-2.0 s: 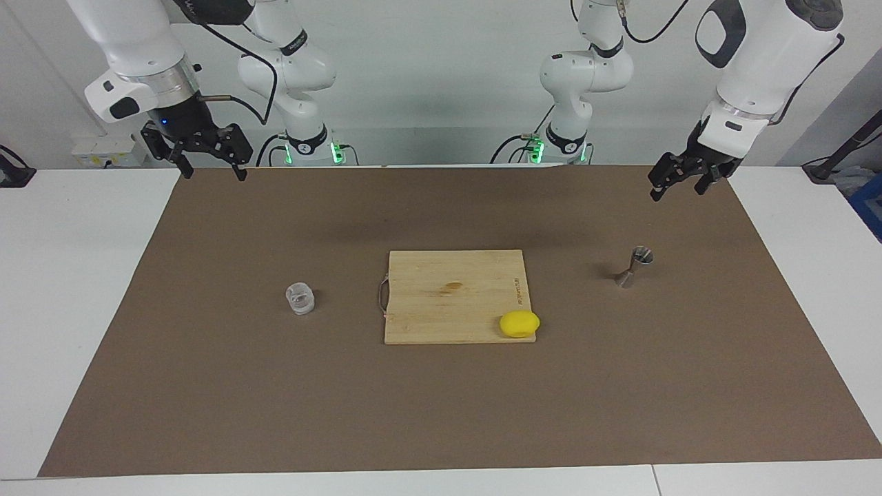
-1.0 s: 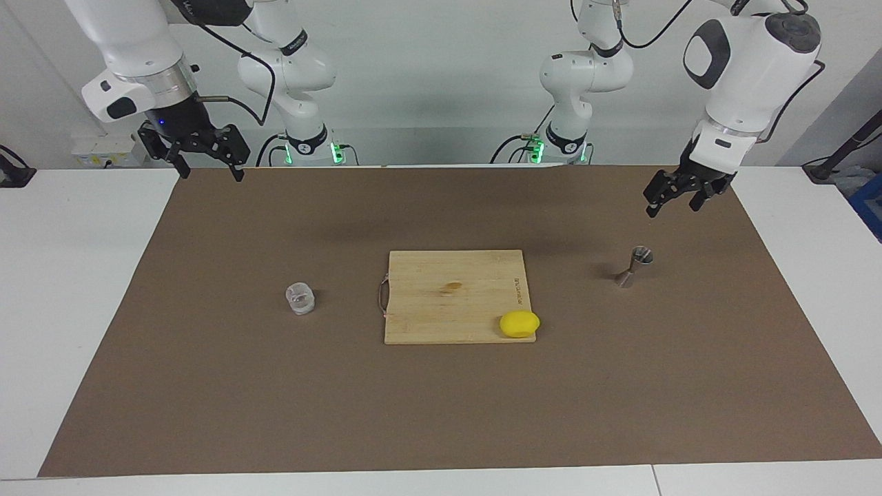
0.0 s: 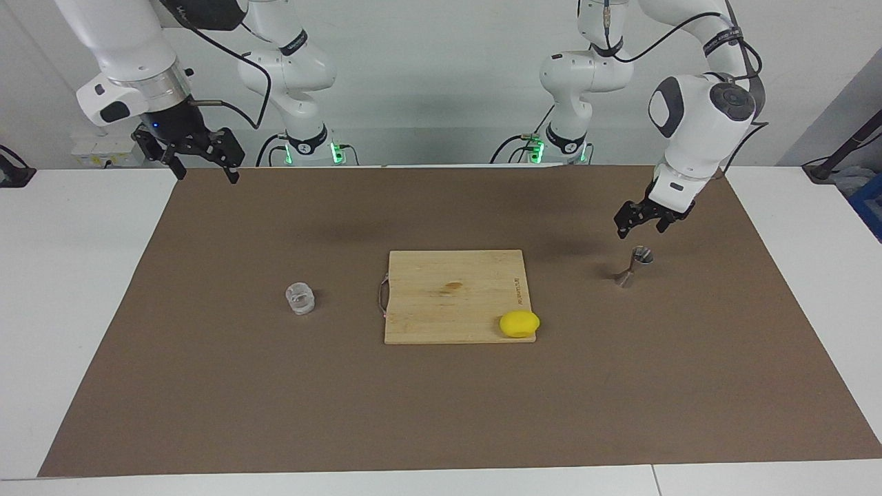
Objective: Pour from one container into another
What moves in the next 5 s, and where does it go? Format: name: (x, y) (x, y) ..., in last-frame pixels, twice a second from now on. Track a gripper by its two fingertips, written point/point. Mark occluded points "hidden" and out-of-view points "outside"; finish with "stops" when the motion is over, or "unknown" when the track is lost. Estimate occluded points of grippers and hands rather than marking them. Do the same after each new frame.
robot's left gripper: (623, 236)/(658, 230) (617, 234)/(653, 229) (633, 230)/(671, 233) (659, 226)/(694, 246) (636, 228)/(662, 261) (641, 233)/(661, 266) (640, 234)/(661, 263) (632, 241)/(652, 271) (628, 238)/(647, 269) (628, 240)/(646, 267) (636, 242)/(653, 266)
robot's right gripper: (184, 176)/(233, 180) (177, 178)/(220, 185) (179, 186)/(210, 197) (218, 220)/(225, 246) (244, 246)/(239, 279) (260, 263)/(250, 301) (270, 258)/(266, 295) (281, 274)/(273, 311) (287, 272)/(280, 308) (293, 276)/(287, 311) (299, 277)/(293, 313)

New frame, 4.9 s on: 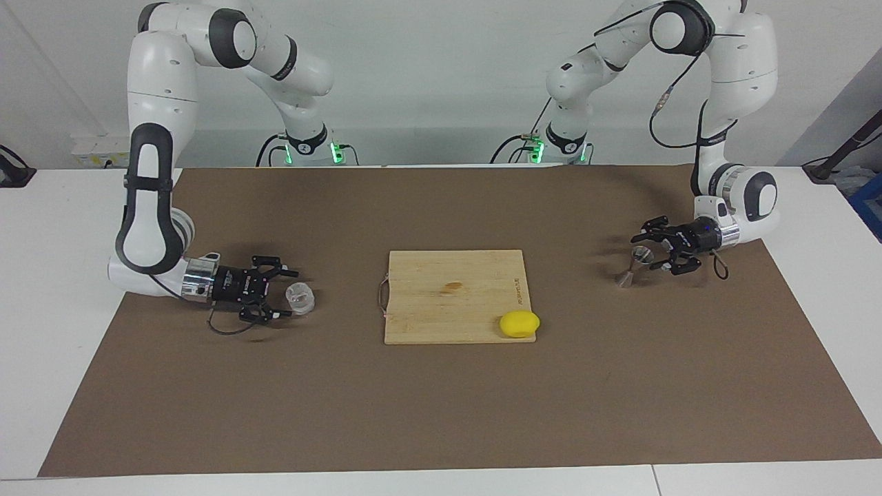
metal jigger: (634, 267) (634, 267) (634, 267) (633, 269) (611, 271) (558, 272) (519, 273) (470, 278) (443, 281) stops
small clear glass: (300, 298) (300, 298) (300, 298) (300, 298) (300, 298) (300, 298) (300, 298) (298, 299) (307, 285) (335, 276) (337, 270)
robot's left gripper: (635, 241)/(652, 266) (636, 242)/(653, 266) (636, 247)/(651, 268) (638, 251)/(650, 267) (614, 253)/(625, 270) (562, 250)/(569, 267) (522, 253)/(528, 271) (473, 259)/(478, 278) (439, 260)/(444, 279) stops
robot's right gripper: (298, 277)/(293, 313) (301, 278)/(296, 314) (303, 280)/(297, 316) (303, 281)/(297, 317) (308, 281)/(302, 317) (307, 282)/(301, 318) (310, 289)/(306, 312) (308, 292)/(304, 312) (315, 278)/(311, 298) (344, 269)/(344, 289) (344, 264)/(344, 284)

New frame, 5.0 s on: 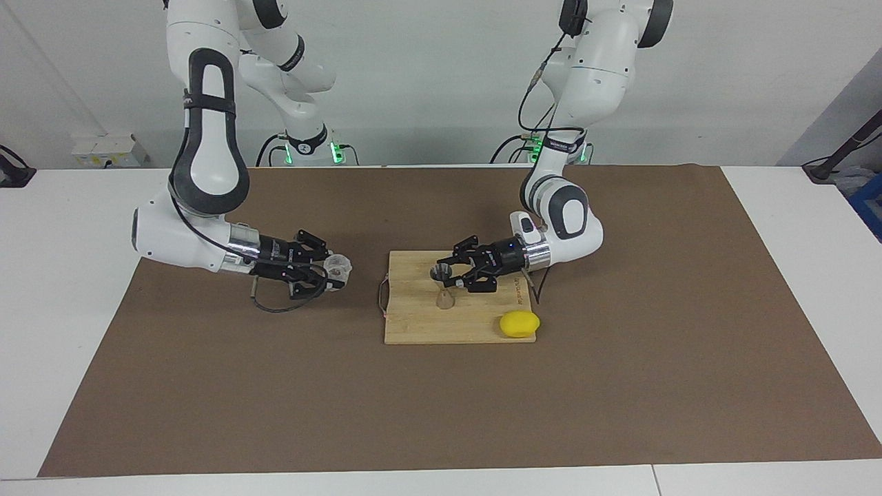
small clear glass: (336, 270) (350, 267) (369, 265) (389, 262) (402, 260) (411, 260) (419, 259) (425, 258) (428, 259) stops
robot's left gripper: (439, 267)/(446, 284) (445, 261)/(458, 293) (473, 264)/(487, 295) (520, 253)/(534, 283) (571, 240)/(581, 267) (623, 228)/(629, 256) (675, 212)/(679, 242) (696, 196)/(707, 231) (682, 186)/(710, 219) (666, 183)/(709, 200) (660, 177)/(705, 181)
robot's right gripper: (344, 264)/(344, 284) (353, 262)/(353, 283) (375, 261)/(375, 282) (390, 258)/(391, 279) (408, 255)/(408, 277) (415, 258)/(415, 279) (420, 255)/(421, 275) (421, 256)/(423, 276) (422, 257)/(424, 277) stops

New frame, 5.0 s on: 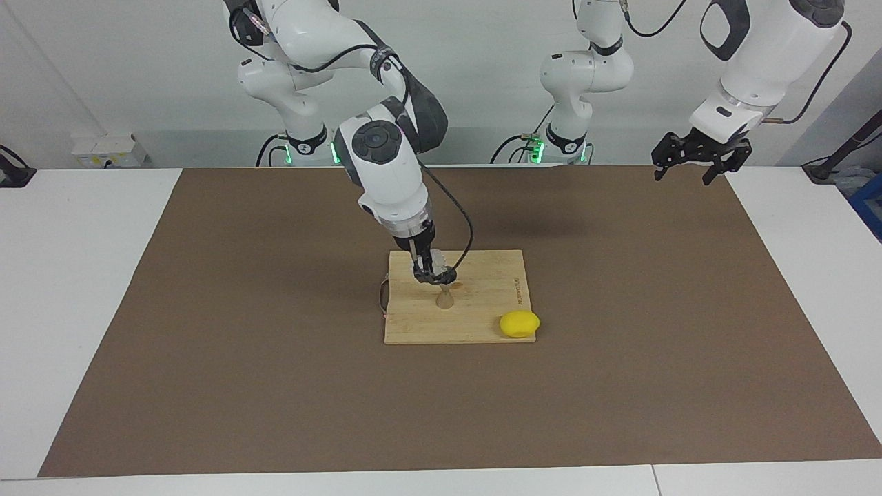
robot's left gripper: (660, 177)/(705, 181) (666, 181)/(711, 183) (675, 181)/(719, 182) (678, 184)/(723, 184) (680, 197)/(725, 198) (682, 213)/(727, 213) (681, 219)/(726, 219) (682, 219)/(726, 217) (679, 220)/(723, 218) stops

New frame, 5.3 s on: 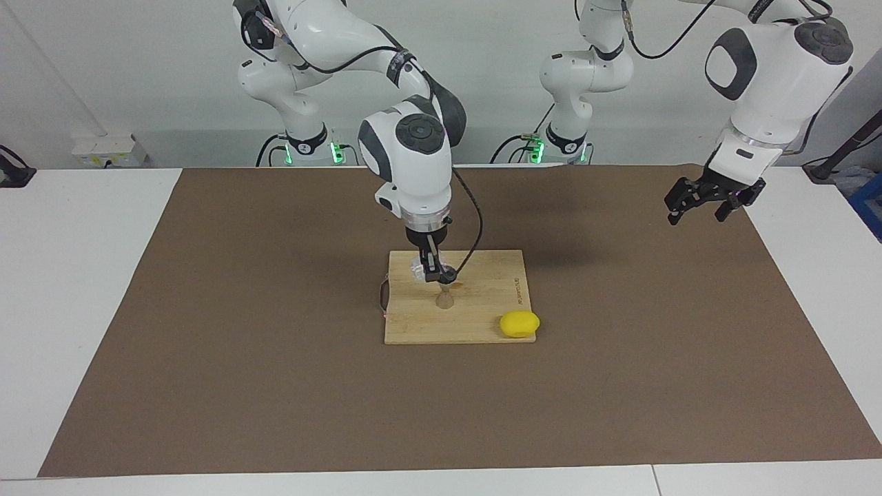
small clear glass: (429, 267) (431, 265) (424, 271) (371, 286) (329, 292) (295, 297) (306, 300) (295, 299) (310, 294) stops
robot's left gripper: (675, 221)/(718, 217) (675, 221)/(718, 217) (675, 221)/(718, 217) (675, 221)/(718, 217) (675, 221)/(718, 217) (674, 217)/(717, 214) (676, 205)/(719, 201) (678, 199)/(721, 195) stops
robot's right gripper: (427, 261)/(430, 279) (432, 258)/(434, 277) (424, 266)/(425, 287) (371, 285)/(370, 307) (314, 290)/(311, 310) (311, 293)/(307, 311) (315, 295)/(311, 312) (307, 294)/(302, 310) (322, 287)/(320, 303) stops

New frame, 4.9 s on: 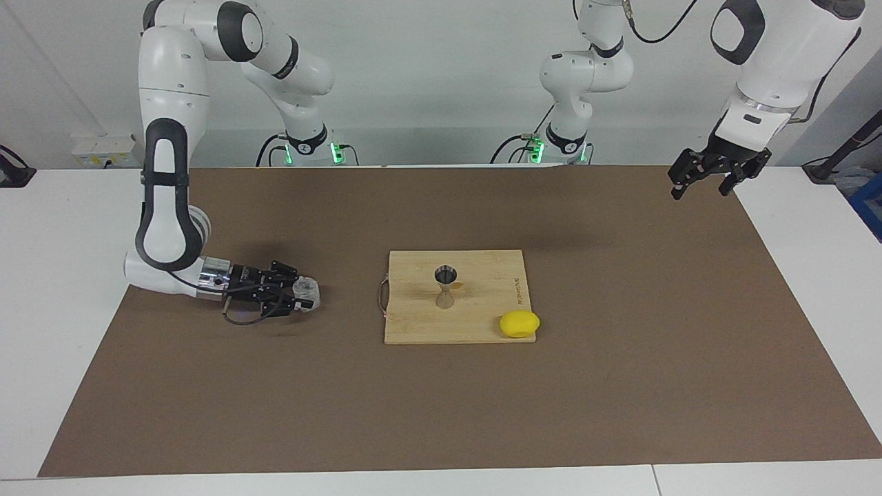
robot's right gripper: (315, 288)/(313, 304) (315, 290)/(314, 306) (308, 281)/(308, 310) (276, 265)/(281, 292) (244, 256)/(262, 278) (224, 254)/(260, 270) (191, 212)/(237, 221) (178, 179)/(228, 184) (185, 170)/(233, 174) stops

